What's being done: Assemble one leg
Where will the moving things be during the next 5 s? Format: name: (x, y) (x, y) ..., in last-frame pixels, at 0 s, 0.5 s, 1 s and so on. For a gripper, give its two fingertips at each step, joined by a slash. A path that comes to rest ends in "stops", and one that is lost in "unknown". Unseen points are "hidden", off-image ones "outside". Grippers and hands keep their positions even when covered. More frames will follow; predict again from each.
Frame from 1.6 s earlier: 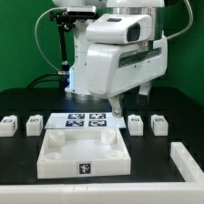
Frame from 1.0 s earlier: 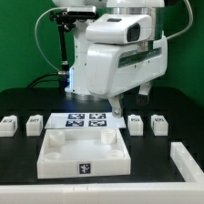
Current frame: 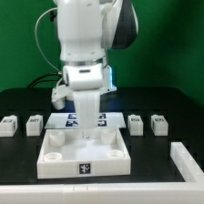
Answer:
white square tabletop: (84, 153) (84, 153) (85, 153) (85, 152) (110, 160) (131, 166) (138, 166) stops
gripper: (87, 138)/(84, 126) (82, 142)/(81, 132) (81, 137)/(81, 136) (82, 137)/(82, 136) (110, 144)/(110, 143) (127, 151)/(127, 150) (130, 151)/(129, 150) (130, 156)/(128, 146) (131, 158)/(127, 144) (133, 138)/(134, 126) (151, 119)/(170, 111)

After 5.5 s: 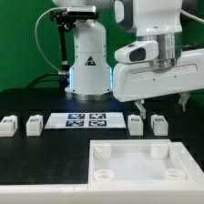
white table leg with tags: (159, 125) (159, 125) (159, 125) (159, 125) (159, 125) (159, 125) (164, 124) (161, 109) (159, 95) (158, 99) (157, 102)
gripper: (149, 118)/(177, 112) (157, 118)/(186, 115) (144, 123)/(171, 120) (147, 123)/(175, 121) (152, 124)/(180, 123) (152, 127)/(179, 126) (159, 127)/(172, 126) (159, 126)/(171, 126) (153, 97)/(167, 95) (147, 104)/(162, 101) (148, 94)/(164, 92)

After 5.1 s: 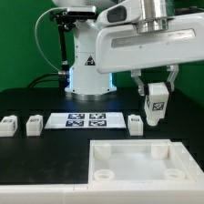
white table leg with tags: (157, 103) (175, 112) (181, 123) (178, 134) (176, 144) (178, 149) (179, 152) stops
gripper: (149, 95)/(166, 93) (173, 101)/(192, 98) (171, 102)/(190, 100) (163, 120)/(182, 118) (166, 130)/(184, 128) (169, 134)/(187, 132) (169, 138)/(187, 136) (158, 139)/(197, 135) (160, 140)/(200, 135) (168, 145)/outside (156, 146)/(197, 138)

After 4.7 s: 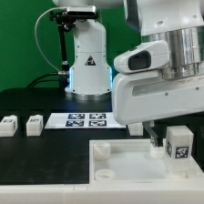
gripper: (163, 145)/(202, 138) (160, 146)/(193, 140) (167, 143)/(186, 144) (176, 142)/(186, 148) (175, 140)/(190, 150) (158, 141)/(197, 149) (161, 146)/(202, 146) (172, 144)/(191, 147) (177, 144)/(186, 150) (174, 145)/(191, 152) (164, 144)/(202, 150)

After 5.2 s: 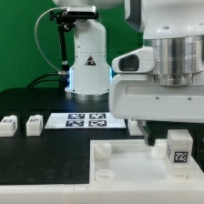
gripper: (152, 147)/(196, 148) (166, 148)/(187, 149) (166, 145)/(179, 151) (168, 143)/(176, 152) (156, 142)/(191, 153) (148, 147)/(192, 148) (158, 147)/(187, 149) (164, 145)/(180, 150) (172, 144)/(174, 152) (168, 141)/(193, 155) (156, 144)/(198, 152)

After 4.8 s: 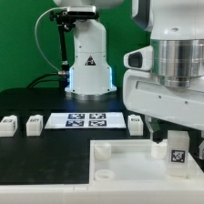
gripper: (161, 142)/(197, 155) (160, 148)/(202, 150) (169, 147)/(189, 151) (169, 146)/(175, 153) (172, 144)/(182, 156) (165, 146)/(201, 155) (160, 152)/(200, 154) (168, 152)/(186, 155) (173, 150)/(177, 157) (175, 147)/(185, 160) (166, 150)/outside

